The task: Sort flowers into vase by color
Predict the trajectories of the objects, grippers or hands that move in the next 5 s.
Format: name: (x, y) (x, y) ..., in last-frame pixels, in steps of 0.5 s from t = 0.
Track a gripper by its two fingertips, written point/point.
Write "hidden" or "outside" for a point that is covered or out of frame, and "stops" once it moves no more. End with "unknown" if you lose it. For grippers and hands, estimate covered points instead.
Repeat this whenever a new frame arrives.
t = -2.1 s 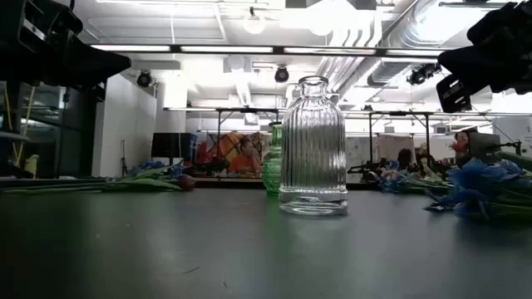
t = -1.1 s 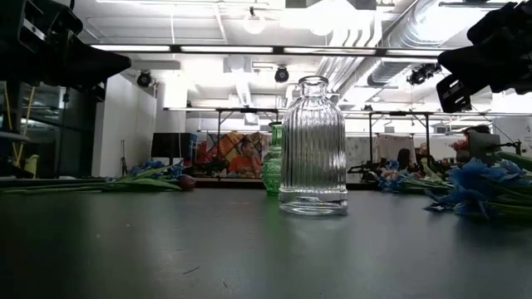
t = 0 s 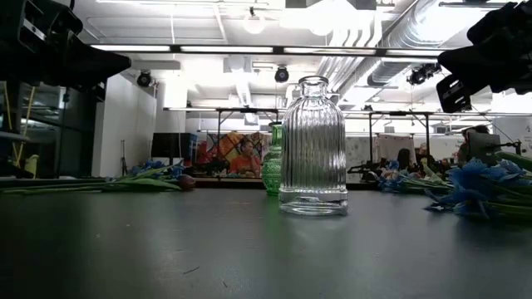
dark red tulip: (436, 179) (436, 179) (436, 179) (436, 179) (436, 179) (436, 179) (436, 179) (436, 179) (436, 179) (429, 169) (399, 119)
right gripper: (438, 57)/(439, 61) (438, 57)/(439, 61) (438, 57)/(439, 61) (438, 57)/(439, 61) (438, 57)/(439, 61) (432, 54)/(433, 57) (417, 45)/(419, 48) (421, 92)/(431, 94) (424, 139)/(444, 140) (421, 167)/(446, 167) (392, 117)/(407, 119)

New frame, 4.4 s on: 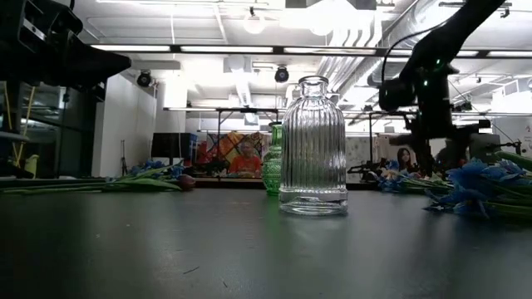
dark red tulip: (436, 179) (405, 129) (375, 78) (342, 50) (306, 53) (289, 64) (296, 75) (301, 78) stops
right gripper: (427, 177)/(454, 177) (398, 127)/(415, 129) (368, 78)/(375, 80) (336, 50)/(337, 53) (301, 55)/(302, 58) (283, 63)/(285, 67) (297, 73)/(305, 80) (392, 103)/(399, 100) (484, 126)/(509, 134) (506, 162)/(530, 164) (505, 186)/(530, 187)

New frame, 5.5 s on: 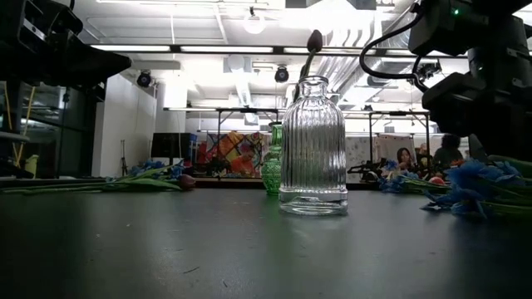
dark red tulip: (509, 170) (509, 169) (509, 170) (509, 170) (449, 77) (337, 35) (289, 25) (287, 30) (286, 36) (285, 51) (284, 74)
right gripper: (509, 191)/(528, 191) (512, 191)/(527, 191) (517, 192)/(523, 192) (517, 189)/(522, 189) (436, 62)/(441, 64) (336, 20)/(338, 22) (291, 7)/(293, 10) (286, 6)/(288, 9) (281, 5)/(282, 8) (283, 8)/(288, 17) (290, 15)/(301, 33)

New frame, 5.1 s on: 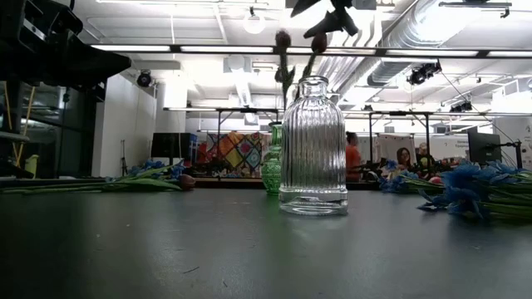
dark red tulip: (284, 78) (275, 90) stops
dark red tulip: (123, 185) (123, 185) (123, 185) (123, 185) (123, 185) (123, 185) (125, 182) (134, 167) (148, 146) (160, 108) (188, 58)
blue flower bunch: (140, 175) (140, 175) (140, 175) (140, 175) (140, 175) (140, 176) (142, 177) (144, 177) (153, 177) (177, 178) (200, 180)
left gripper: (130, 61)/(129, 65) (130, 61)/(129, 65) (111, 0)/(110, 2) (132, 51)/(129, 53) (119, 128)/(110, 129) (101, 171)/(92, 171) (97, 186)/(94, 185) (110, 167)/(108, 166) (128, 145)/(125, 145) (145, 109)/(142, 109) (178, 60)/(176, 62)
right gripper: (291, 17)/(303, 37) (291, 0)/(301, 7) outside outside (335, 0)/(336, 4) (335, 0)/(336, 5) (335, 0)/(337, 5) (335, 0)/(337, 5) (337, 0)/(339, 8) stops

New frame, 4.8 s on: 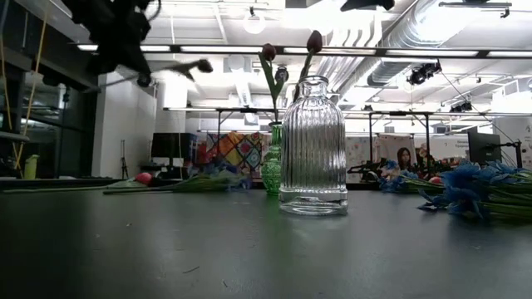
dark red tulip: (161, 71) (227, 37) (273, 22) (259, 33) (268, 46) (264, 60) (257, 70) stops
left gripper: (147, 74)/(145, 76) (223, 39)/(222, 41) (275, 29)/(275, 32) (264, 45)/(264, 48) (272, 63)/(271, 66) (276, 75)/(271, 83) (271, 73)/(260, 87) (230, 42)/(223, 59) (209, 23)/(203, 41) stops

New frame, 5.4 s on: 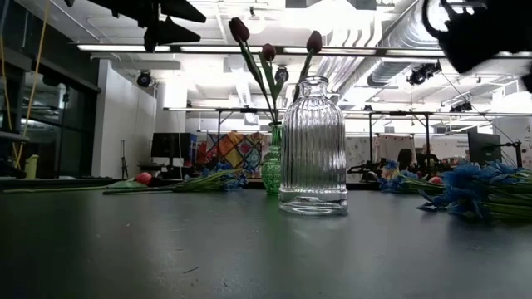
blue flower bunch: (487, 194) (487, 194) (490, 194) (401, 41) (338, 3) (320, 5) (300, 6) (301, 6) (311, 5) (311, 21) (311, 30)
left gripper: (206, 20)/(200, 38) (206, 20)/(200, 38) (206, 20)/(200, 38) (207, 10)/(201, 27) (207, 8)/(200, 26) (208, 5)/(201, 23) (203, 1)/(198, 10) outside (186, 0)/(181, 0) (191, 0)/(186, 1) (194, 0)/(190, 1)
right gripper: (530, 93)/(530, 87) outside outside (378, 10)/(382, 14) (334, 0)/(337, 0) (316, 0)/(319, 0) (296, 0)/(298, 0) (297, 0)/(300, 0) (308, 0)/(310, 0) (308, 9)/(310, 12) (308, 15)/(310, 19)

